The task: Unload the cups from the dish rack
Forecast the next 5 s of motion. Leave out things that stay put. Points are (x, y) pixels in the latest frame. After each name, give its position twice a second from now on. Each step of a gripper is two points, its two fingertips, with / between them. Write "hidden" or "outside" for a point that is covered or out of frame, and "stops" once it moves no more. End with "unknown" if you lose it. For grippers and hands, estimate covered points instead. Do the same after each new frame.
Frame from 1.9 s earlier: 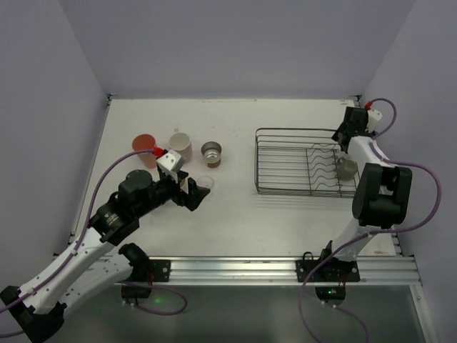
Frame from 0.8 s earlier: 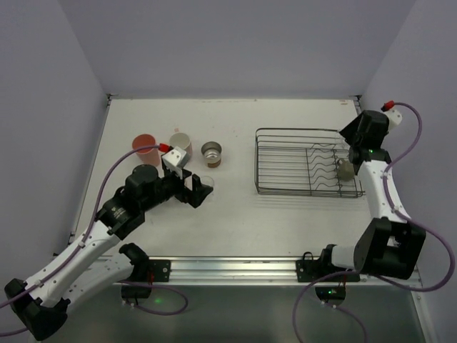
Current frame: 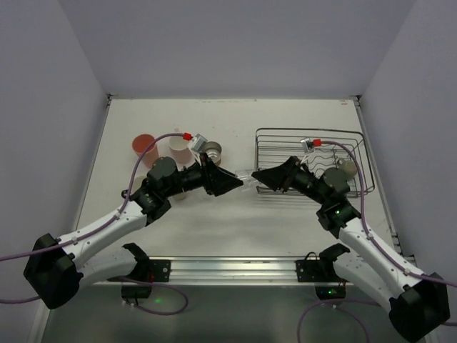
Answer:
clear glass tumbler: (247, 179) (235, 171) hidden hidden hidden hidden (204, 182) stops
robot's left gripper: (237, 176)/(242, 181) (239, 176)/(241, 177) (215, 179)/(217, 180) (208, 182)/(211, 183) (207, 185)/(210, 188) (200, 178)/(216, 187) (198, 154)/(219, 169) (194, 179)/(211, 198) (189, 178)/(207, 198) (186, 178)/(204, 198) (185, 178)/(204, 199)
robot's right gripper: (253, 173)/(257, 171) (239, 178)/(243, 175) (260, 173)/(277, 173) (266, 178)/(287, 178) (269, 176)/(290, 177) (280, 176)/(298, 179) (315, 163)/(324, 168) (346, 154)/(362, 172) (350, 155)/(359, 175) (348, 158)/(357, 175) (347, 166)/(356, 179)

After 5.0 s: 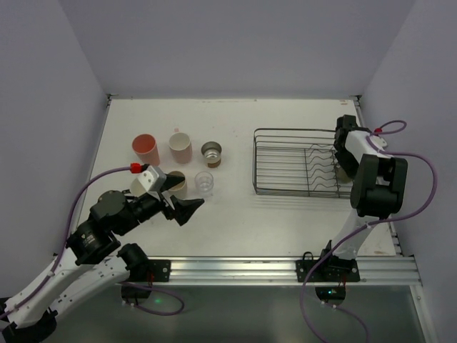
small grey-green mug: (346, 171) (347, 159) (314, 150) (272, 169) (260, 179) (259, 180) (254, 186) (254, 187) (228, 195) hidden hidden
robot's left gripper: (185, 178)/(204, 199) (189, 178)/(208, 198) (200, 181)/(218, 199) (235, 185)/(245, 194) (250, 191)/(255, 198) (251, 189)/(259, 198) (250, 187)/(259, 200) (258, 195)/(258, 196) (227, 196)/(229, 198) (208, 224)/(210, 225) (205, 225)/(207, 227)
robot's right gripper: (347, 166)/(356, 178) (351, 150)/(362, 164) (325, 134)/(338, 148) (260, 166)/(267, 171) (257, 174)/(257, 177) (256, 173)/(256, 178) (251, 178)/(251, 183) (251, 179)/(250, 185) (250, 181)/(255, 186) (261, 175)/(273, 177) (275, 173)/(291, 175)

